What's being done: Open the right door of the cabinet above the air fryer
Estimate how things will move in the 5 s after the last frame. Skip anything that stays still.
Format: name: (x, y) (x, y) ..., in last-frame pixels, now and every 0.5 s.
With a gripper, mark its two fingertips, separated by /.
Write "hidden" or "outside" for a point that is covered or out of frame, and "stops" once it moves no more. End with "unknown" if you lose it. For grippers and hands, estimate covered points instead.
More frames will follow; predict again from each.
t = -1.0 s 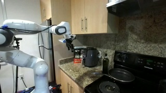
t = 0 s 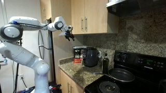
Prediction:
light wooden cabinet door: (96, 16) (96, 16) (96, 16) (96, 16) (96, 16) (96, 16) (96, 16) (95, 16) (94, 16) (94, 16) (92, 16)
gripper: (74, 40)/(70, 41) (80, 30)/(77, 31) (82, 29)/(78, 29) (86, 25)/(83, 25) (89, 27)/(86, 27) (88, 26)/(86, 27) (87, 26)/(86, 26) (87, 26)/(86, 26) (84, 25)/(83, 25) (83, 25)/(83, 25) (80, 24)/(80, 24)

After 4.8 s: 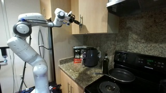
gripper: (82, 25)/(82, 25) (79, 24)/(79, 24) (79, 23)/(79, 23) (74, 13)/(74, 13) (73, 20)/(73, 20) (66, 35)/(66, 34) (69, 27)/(68, 26) (79, 15)/(79, 15) (79, 4)/(79, 5) (73, 1)/(74, 2) (75, 22)/(75, 21)

